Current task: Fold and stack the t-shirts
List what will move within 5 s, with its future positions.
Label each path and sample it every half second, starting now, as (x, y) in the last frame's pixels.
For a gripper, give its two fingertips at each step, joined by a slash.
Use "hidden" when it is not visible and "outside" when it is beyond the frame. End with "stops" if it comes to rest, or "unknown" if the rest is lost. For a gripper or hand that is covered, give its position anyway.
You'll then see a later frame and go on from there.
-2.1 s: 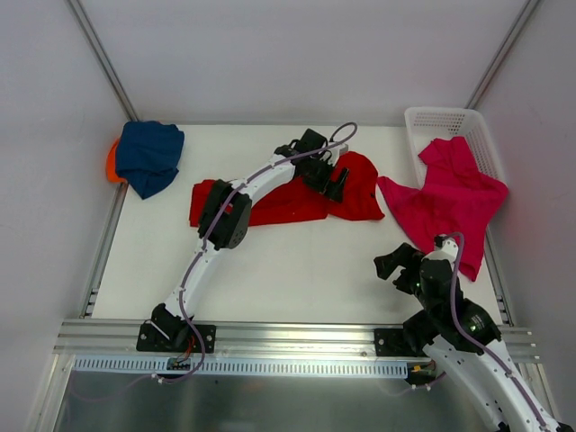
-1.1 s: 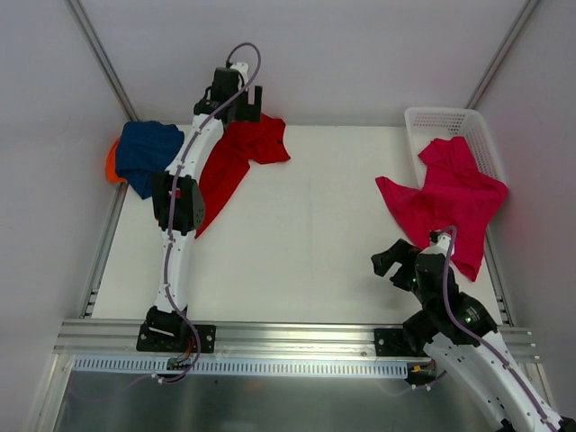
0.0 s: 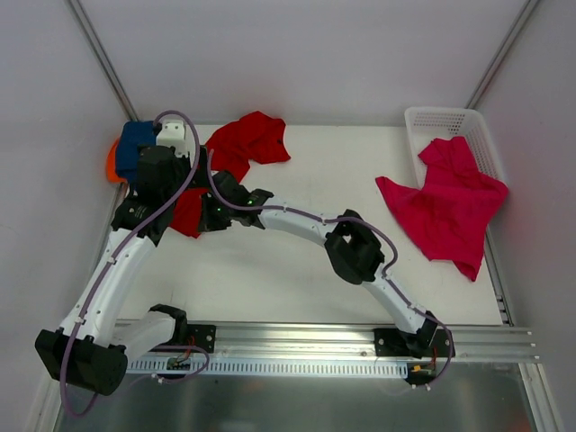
red t-shirt: (225, 169) (226, 171) (228, 177) (237, 179) (238, 179) (238, 179) (236, 180) (235, 180) (258, 192) (275, 207) (277, 219)
robot's left gripper: (169, 164)/(206, 166) (161, 176)/(199, 176) (153, 174)/(192, 174) (153, 175)/(192, 175) (157, 174)/(195, 175) (156, 175)/(195, 175) (156, 174)/(195, 175) (155, 174)/(194, 175) (173, 174)/(210, 178) (252, 231)/(277, 237) (254, 260)/(277, 265)
robot's right gripper: (199, 231)/(199, 231) (188, 206)/(188, 206) (214, 216)/(214, 216) (278, 236)/(278, 236) (247, 221)/(278, 221) (240, 233)/(269, 232) (225, 232)/(252, 234) (232, 235)/(232, 235) (267, 247)/(267, 247) (316, 273)/(316, 273) (295, 292)/(295, 292)

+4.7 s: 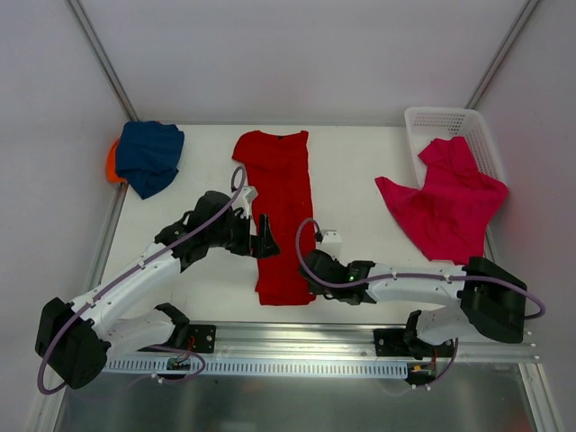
robot's left gripper: (255, 245)/(280, 250) (246, 268)/(270, 272) (229, 230)/(257, 241) (169, 235)/(205, 239) (160, 245)/(195, 248) (146, 238)/(180, 236) (146, 237)/(180, 235) (150, 236)/(184, 234) stops
robot's right gripper: (310, 281)/(310, 281) (286, 297)/(313, 293) (279, 287)/(312, 281) (210, 279)/(239, 270) (206, 292)/(234, 284) (233, 293)/(258, 285) (240, 291)/(253, 287) (236, 293)/(250, 288) (238, 291)/(246, 289) (239, 291)/(245, 289) (235, 289)/(236, 289)

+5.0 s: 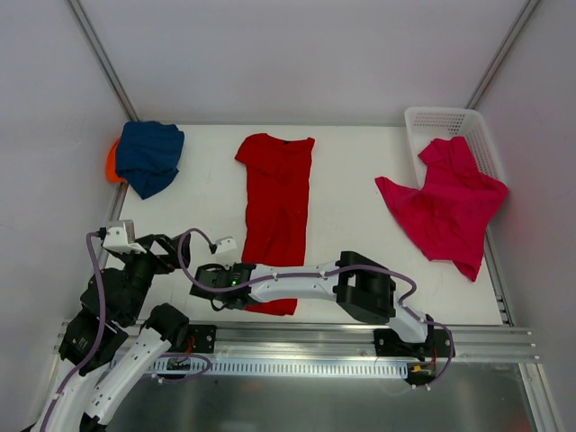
robot's left gripper: (153, 234)/(188, 232) (155, 234)/(190, 232) (156, 233)/(191, 232) (159, 233)/(194, 232) (194, 232)/(226, 236) (250, 262)/(263, 259) (223, 281)/(250, 274) (220, 293)/(249, 285) (224, 292)/(252, 283) (228, 291)/(254, 283) (233, 291)/(251, 285)
robot's right gripper: (235, 289)/(236, 288) (246, 289)/(246, 289) (261, 291)/(261, 291) (277, 297)/(277, 297) (280, 293)/(313, 288) (326, 281)/(360, 280) (321, 278)/(350, 283) (273, 271)/(294, 277) (282, 302)/(306, 304) (278, 295)/(299, 299) (290, 300)/(294, 300)

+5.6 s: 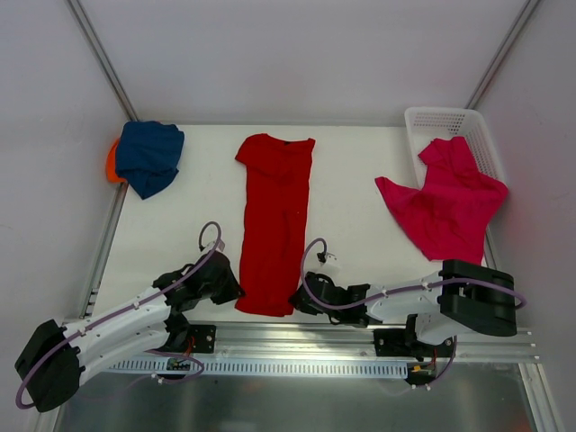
red t-shirt: (275, 223) (277, 229) (282, 237) (283, 230) (282, 218) (281, 206) (281, 204) stops
robot's left gripper: (243, 294)/(244, 293) (248, 300)/(248, 299) (253, 312)/(253, 312) (264, 294)/(265, 294) (271, 258)/(271, 258) (263, 236)/(264, 236) (257, 225)/(257, 225) (264, 211)/(265, 210) (266, 208)/(267, 208) (249, 210)/(276, 200) (236, 178)/(266, 167)
robot's right gripper: (290, 300)/(291, 300) (302, 307)/(302, 307) (316, 315)/(316, 315) (318, 299)/(318, 299) (322, 267)/(322, 267) (312, 243)/(312, 243) (302, 227)/(302, 227) (310, 217)/(310, 217) (313, 217)/(313, 217) (300, 211)/(328, 212) (318, 189)/(349, 191)

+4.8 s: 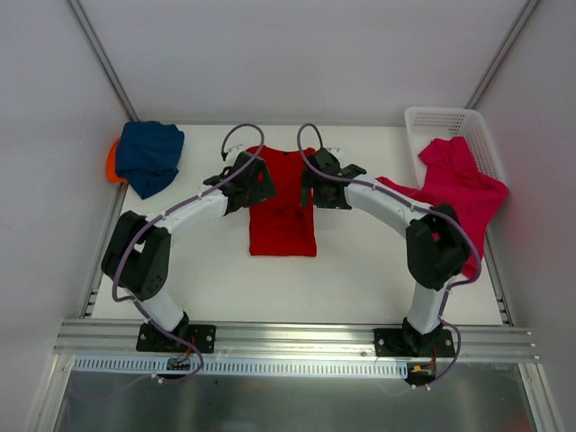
robot's left gripper: (243, 202)/(271, 191) (220, 178)/(251, 169) (188, 206)/(223, 201) (185, 212)/(220, 208) (185, 213)/(219, 209) (185, 214)/(219, 209) (195, 216)/(229, 212) (224, 238)/(252, 233) (195, 227)/(228, 225) (189, 232)/(222, 230) (190, 233)/(224, 232)
robot's right gripper: (308, 204)/(338, 205) (307, 201)/(310, 201) (279, 244)/(279, 244) (281, 238)/(281, 238) (287, 222)/(287, 222) (283, 187)/(283, 187) (296, 192)/(325, 192) (306, 220)/(318, 220) (266, 227)/(266, 227) (262, 211)/(262, 211) (255, 172)/(280, 175)

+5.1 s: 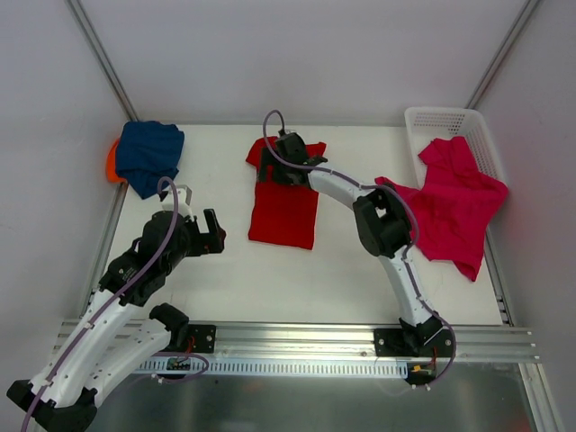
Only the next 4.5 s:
red t-shirt: (285, 192) (285, 192) (285, 192) (285, 192) (285, 192) (282, 200) (280, 209) (278, 214) (275, 207) (274, 203)
robot's left gripper: (190, 233)/(224, 232) (200, 234)/(231, 230) (225, 248)/(253, 240) (238, 247)/(260, 238) (251, 230)/(261, 223) (257, 231)/(257, 230) (261, 246)/(262, 245) (254, 252)/(254, 252) (260, 217)/(261, 216) (258, 193)/(258, 193)
robot's right gripper: (259, 178)/(284, 180) (309, 201)/(338, 202) (317, 254)/(343, 259) (298, 243)/(322, 250) (290, 231)/(308, 237) (296, 238)/(296, 238) (303, 258)/(303, 258) (308, 249)/(308, 249) (303, 221)/(303, 221) (300, 193)/(300, 193)

